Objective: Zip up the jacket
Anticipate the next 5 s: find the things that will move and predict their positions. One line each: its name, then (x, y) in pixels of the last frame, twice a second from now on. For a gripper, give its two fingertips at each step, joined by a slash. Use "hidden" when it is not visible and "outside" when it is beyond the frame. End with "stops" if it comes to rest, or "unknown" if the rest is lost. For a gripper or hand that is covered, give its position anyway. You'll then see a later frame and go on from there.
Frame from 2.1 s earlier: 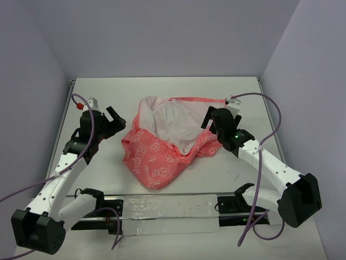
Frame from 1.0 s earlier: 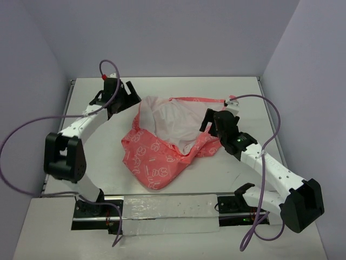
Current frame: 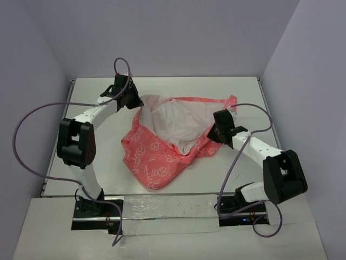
pink jacket with white lining: (171, 137) (169, 125) (177, 134) (182, 142) (183, 148) (183, 148) (183, 149) (184, 149) (185, 149) stops
robot's left gripper: (143, 104)/(143, 104) (130, 80)/(130, 80) (153, 117)/(153, 117) (166, 144)/(166, 144) (143, 131)/(161, 129) (126, 109)/(138, 100) (136, 108)/(148, 102) (145, 108)/(145, 108) (186, 102)/(198, 95) (167, 112)/(182, 106) (141, 155)/(155, 145)
robot's right gripper: (209, 136)/(209, 136) (221, 110)/(221, 110) (211, 149)/(223, 153) (200, 122)/(213, 125) (209, 123)/(222, 127) (209, 124)/(222, 128) (208, 126)/(221, 130) (209, 127)/(221, 131) (211, 131)/(223, 135) (204, 137)/(217, 139) (176, 124)/(190, 124)

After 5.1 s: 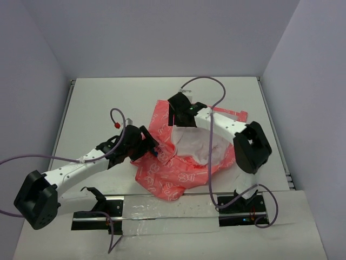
pink jacket with white lining: (186, 147) (186, 147) (185, 147) (184, 147) (184, 147) (184, 147) (182, 148) (178, 149) stops
robot's left gripper: (144, 153)/(158, 144) (153, 155)/(153, 155) (144, 148)/(144, 148) (142, 153)/(142, 153) (143, 152)/(143, 152) (143, 152)/(143, 152) (142, 152)/(142, 152) (128, 154)/(143, 146) (156, 134)/(169, 132) (175, 130)/(185, 131) (177, 126)/(186, 126)
robot's right gripper: (173, 123)/(187, 124) (176, 129)/(180, 130) (184, 128)/(187, 128) (190, 138)/(201, 141) (190, 130)/(201, 136) (190, 134)/(199, 140) (191, 129)/(191, 129) (184, 117)/(184, 117) (182, 122)/(182, 122) stops

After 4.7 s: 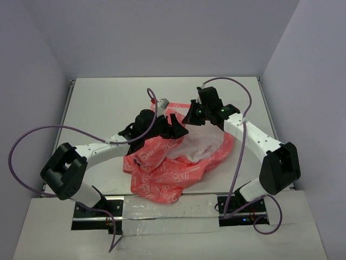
robot's left gripper: (178, 130)/(188, 131) (178, 124)/(186, 124) (184, 125)/(184, 125) (184, 132)/(184, 132) (186, 139)/(186, 139) (186, 138)/(186, 138) (185, 136)/(185, 136) (185, 136)/(185, 136) (185, 136)/(185, 136) (183, 135)/(184, 138) (180, 130)/(184, 134)
robot's right gripper: (184, 122)/(184, 122) (184, 121)/(184, 121) (181, 120)/(190, 122) (186, 121)/(196, 122) (182, 130)/(189, 127) (183, 136)/(190, 132) (187, 134)/(191, 133) (186, 130)/(188, 130) (185, 130)/(186, 129) (187, 129)/(187, 129) (188, 131)/(188, 131)

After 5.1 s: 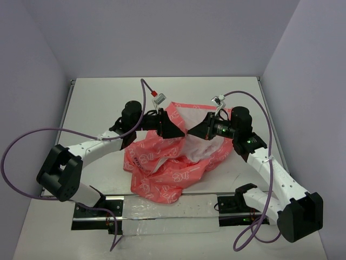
robot's left gripper: (180, 130)/(184, 134) (182, 131)/(186, 134) (186, 129)/(186, 129) (182, 125)/(182, 125) (179, 122)/(179, 122) (180, 113)/(180, 113) (177, 115)/(177, 115) (173, 112)/(173, 112) (163, 110)/(163, 110) (159, 113)/(159, 113) (160, 113)/(160, 113)
robot's right gripper: (188, 131)/(188, 131) (188, 131)/(188, 131) (189, 132)/(189, 132) (189, 125)/(198, 125) (229, 117)/(238, 122) (237, 116)/(245, 122) (233, 115)/(238, 120) (232, 111)/(232, 111) (195, 128)/(195, 128) (190, 137)/(197, 138) (188, 129)/(196, 128)

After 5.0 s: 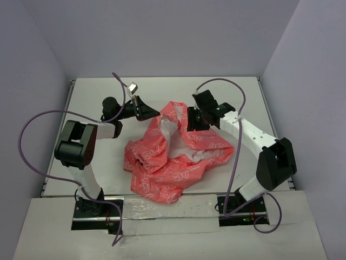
pink jacket with white lining: (173, 154) (173, 154) (173, 154) (173, 154) (173, 154) (173, 154) (172, 154) (169, 153) (167, 152) stops
robot's right gripper: (188, 130)/(196, 130) (183, 139)/(190, 138) (181, 137)/(187, 135) (181, 141)/(188, 136) (180, 148)/(187, 143) (181, 144)/(182, 144) (183, 136)/(183, 136) (177, 115)/(177, 115) (173, 111)/(173, 111) (167, 117)/(167, 117) (169, 120)/(169, 120)

